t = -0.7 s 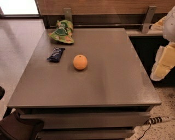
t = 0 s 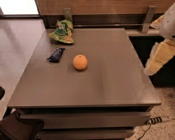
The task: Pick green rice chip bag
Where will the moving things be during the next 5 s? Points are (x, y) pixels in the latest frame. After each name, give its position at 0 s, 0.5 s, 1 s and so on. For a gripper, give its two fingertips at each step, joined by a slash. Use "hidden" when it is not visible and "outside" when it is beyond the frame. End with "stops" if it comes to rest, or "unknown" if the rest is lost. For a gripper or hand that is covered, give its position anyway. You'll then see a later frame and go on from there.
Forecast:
robot gripper: (146, 73)/(151, 25) (119, 50)/(143, 21) (105, 33)/(137, 13) (95, 23)/(128, 8) (83, 25)/(114, 14) (73, 25)/(104, 17) (63, 25)/(94, 19) (56, 27)/(87, 21) (55, 28)/(84, 22) (53, 29)/(81, 25) (51, 33)/(76, 29)

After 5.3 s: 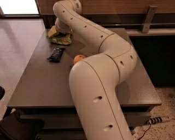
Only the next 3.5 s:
green rice chip bag: (60, 34) (61, 34) (62, 34) (62, 34) (65, 29) (71, 22) (76, 16) (79, 13)
robot gripper: (49, 36)/(72, 32) (50, 36)/(71, 33) (52, 37)/(70, 33) (52, 37)/(70, 33) (56, 32)/(72, 28) (62, 24)/(76, 21) (67, 17)/(81, 13) (69, 12)/(83, 8)

